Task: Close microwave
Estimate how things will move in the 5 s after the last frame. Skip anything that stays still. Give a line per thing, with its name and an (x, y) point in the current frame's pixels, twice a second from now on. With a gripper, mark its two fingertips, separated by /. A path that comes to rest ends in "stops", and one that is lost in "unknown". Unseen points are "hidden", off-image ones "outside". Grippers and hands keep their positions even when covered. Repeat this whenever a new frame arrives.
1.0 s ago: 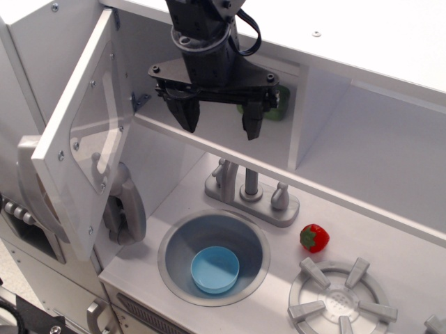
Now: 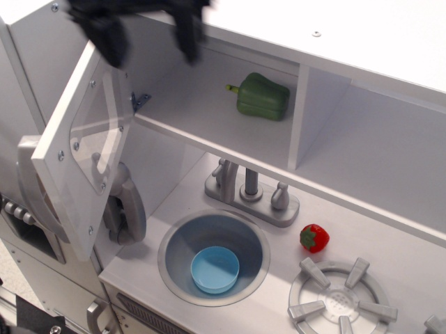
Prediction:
white microwave door with gray handle: (87, 138) (87, 138) (87, 138) (106, 137) (170, 122) (187, 112) (187, 112) (192, 108) (205, 96) (207, 93) (207, 93)
black two-finger gripper: (117, 66)/(192, 63) (55, 74)/(125, 71) (26, 108)/(92, 106) (84, 115)/(158, 118) (162, 104)/(233, 95) (176, 113)/(252, 107) (96, 147)/(160, 150) (126, 149)/(184, 151) (151, 139)/(208, 140) (170, 127)/(225, 126) (141, 150)/(199, 154)

